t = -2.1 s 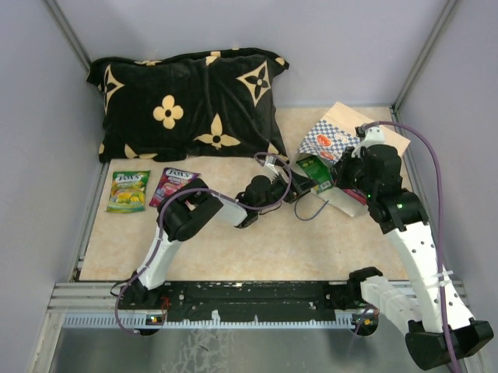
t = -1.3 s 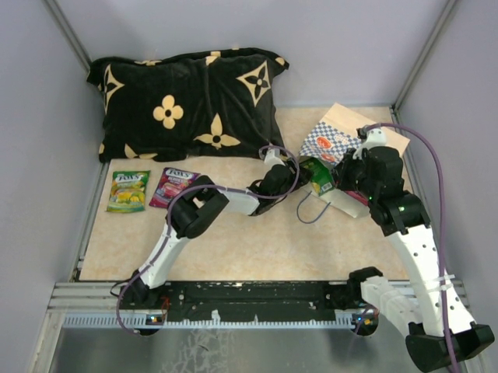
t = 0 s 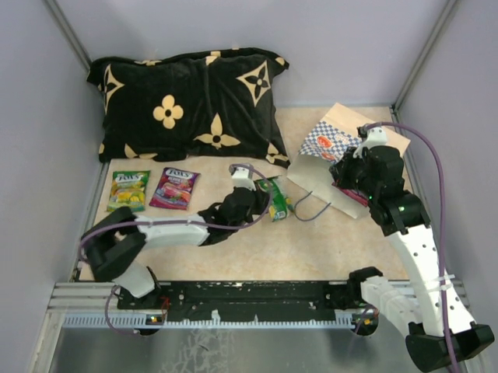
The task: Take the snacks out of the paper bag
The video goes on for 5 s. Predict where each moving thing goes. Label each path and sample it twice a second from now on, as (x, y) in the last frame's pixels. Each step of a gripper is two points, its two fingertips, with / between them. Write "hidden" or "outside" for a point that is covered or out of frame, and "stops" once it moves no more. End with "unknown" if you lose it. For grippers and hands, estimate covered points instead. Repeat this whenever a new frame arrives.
green and yellow candy packet: (275, 197) hidden (226, 191) (226, 190) (221, 189) (213, 186) stops
robot's left gripper: (269, 193)/(269, 193) (193, 199)/(193, 199) (185, 194)/(185, 194) (213, 186)/(213, 186) (224, 188)/(224, 188) (224, 183)/(224, 183) (226, 187)/(228, 189) (227, 182)/(245, 194) (254, 181)/(277, 192) (287, 194)/(308, 203) (320, 201)/(338, 205)
robot's right gripper: (332, 167)/(332, 167) (327, 166)/(327, 166) (326, 168)/(326, 168) (326, 173)/(326, 173) (326, 173)/(326, 173) (326, 173)/(326, 173) (326, 173)/(326, 173) (325, 174)/(325, 174) (332, 163)/(332, 163) (348, 141)/(348, 141) (352, 134)/(352, 134)

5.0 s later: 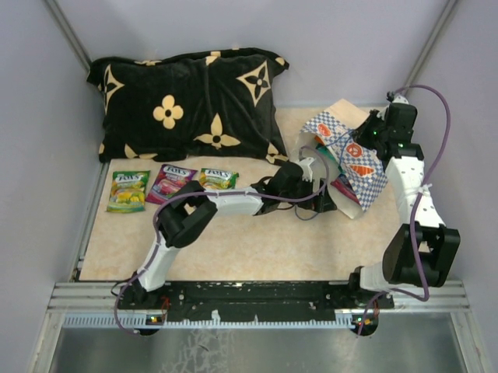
blue checkered paper bag: (348, 155) (348, 155) (348, 155) (350, 152) (352, 141) stops
purple candy packet: (350, 183) (350, 183) (350, 183) (353, 179) (346, 171) (325, 176) (250, 182) (244, 187) (255, 192) (265, 196) (265, 197)
robot's left gripper: (318, 202)/(336, 207) (333, 188)/(350, 189) (333, 185)/(347, 186) (350, 175)/(351, 175) (344, 163)/(344, 163) (322, 170)/(322, 170) (256, 177)/(256, 177) (237, 176)/(237, 176) (254, 187)/(254, 187) (250, 198)/(251, 198) (237, 196)/(261, 198)
robot's right gripper: (353, 134)/(353, 134) (353, 136)/(353, 136) (353, 139)/(353, 139) (356, 136)/(356, 136) (360, 125)/(361, 125) (363, 120)/(363, 120) (360, 126)/(361, 126) (347, 127)/(347, 127) (346, 132)/(346, 132) (346, 134)/(346, 134) (346, 137)/(346, 137)

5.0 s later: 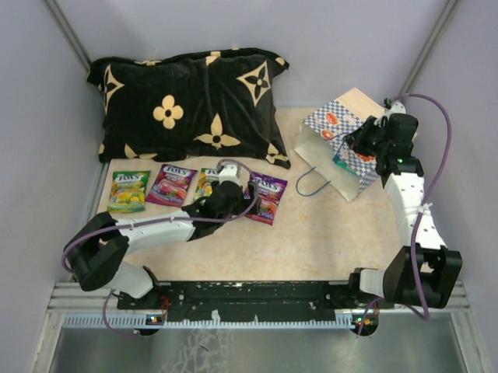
purple candy packet: (265, 197) (263, 193) (262, 188) stops
teal candy packet: (352, 155) (352, 155) (352, 157) (352, 157) (356, 160) (359, 163) (360, 163) (356, 160) (353, 158) stops
robot's left gripper: (236, 198)/(260, 199) (250, 198)/(269, 215) (254, 192)/(275, 203) (260, 183)/(281, 194) (303, 135)/(316, 161) (335, 141)/(337, 169) (354, 128)/(355, 144) (345, 146)/(345, 146) (336, 124)/(336, 124) (333, 129)/(333, 129) (338, 138)/(338, 138)
robot's right gripper: (346, 137)/(346, 137) (343, 138)/(343, 139) (343, 145)/(343, 145) (343, 146)/(343, 147) (342, 150)/(342, 150) (340, 155)/(340, 155) (344, 152)/(368, 160) (346, 178)/(361, 194) (337, 186)/(344, 206) (346, 169)/(345, 191) (355, 157)/(352, 169)

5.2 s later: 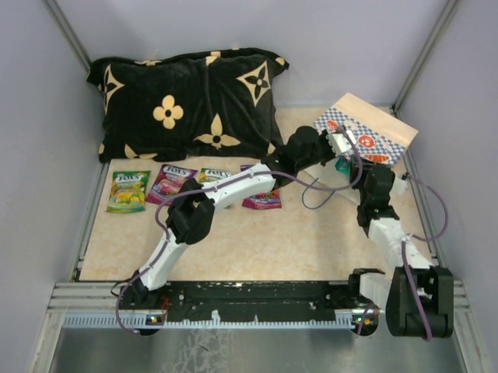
blue checkered paper bag: (360, 146) (342, 143) (327, 141) (324, 140) (324, 140) (323, 139) (322, 138) stops
teal candy packet: (352, 159) hidden (331, 152) (330, 152) (329, 152) (328, 152) (327, 151) (326, 158) (322, 183) (315, 223) (303, 222)
robot's left gripper: (342, 144)/(342, 144) (347, 155)/(347, 155) (352, 141)/(352, 141) (338, 134)/(338, 134) (338, 135)/(338, 135) (338, 139)/(338, 139) (338, 141)/(338, 141) (333, 136)/(333, 136) (326, 130)/(326, 130) (322, 132)/(322, 132) (318, 129)/(318, 129)
robot's right gripper: (354, 155)/(353, 161) (349, 144)/(350, 146) (347, 123)/(357, 142) (361, 163)/(366, 179) (344, 174)/(348, 184) (343, 162)/(345, 171) (335, 152)/(336, 155) (337, 157)/(337, 157) (323, 180)/(324, 180) (316, 211)/(321, 212) (285, 200)/(311, 202)

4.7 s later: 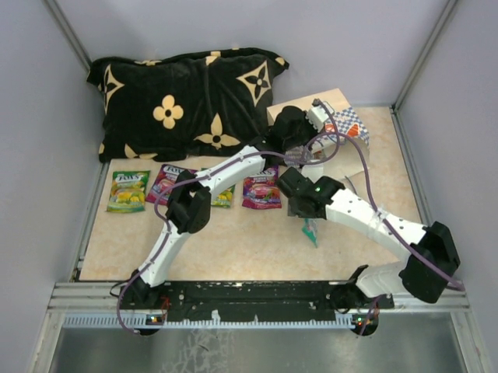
blue checkered paper bag: (319, 136) (318, 138) (318, 138) (318, 139) (317, 139) (314, 140) (313, 141) (313, 141) (311, 141) stops
teal candy packet: (310, 225) (297, 220) (297, 220) (300, 224) (302, 227) stops
robot's left gripper: (321, 131)/(321, 131) (316, 130)/(316, 130) (316, 131)/(316, 131) (314, 131)/(314, 131) (313, 129)/(313, 129) (304, 128)/(304, 128) (305, 129)/(305, 129) (304, 130)/(304, 130) (299, 130)/(299, 130) stops
robot's right gripper: (298, 209)/(317, 210) (296, 194)/(319, 198) (291, 205)/(312, 203) (294, 212)/(317, 214) (316, 214)/(336, 229) (284, 224)/(305, 208) (295, 238)/(305, 212) (299, 240)/(308, 217) (288, 224)/(311, 212) (283, 214)/(308, 223) (279, 195)/(306, 191)

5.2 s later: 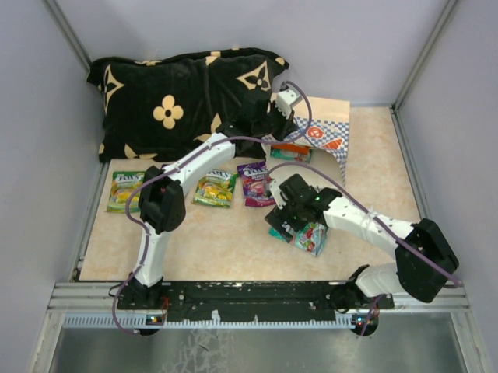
robot's left gripper: (296, 127)/(296, 127) (295, 126)/(295, 126) (296, 127)/(296, 127) (296, 127)/(296, 127) (296, 127)/(296, 127) (302, 126)/(302, 126) (311, 135)/(311, 135) (310, 140)/(310, 140) stops
robot's right gripper: (282, 235)/(300, 215) (287, 239)/(299, 217) (289, 227)/(310, 211) (288, 220)/(313, 213) (308, 213)/(334, 221) (296, 170)/(310, 185) (294, 165)/(294, 178) (291, 157)/(289, 164) (291, 147)/(288, 155) (286, 141)/(283, 152) (284, 139)/(282, 150)

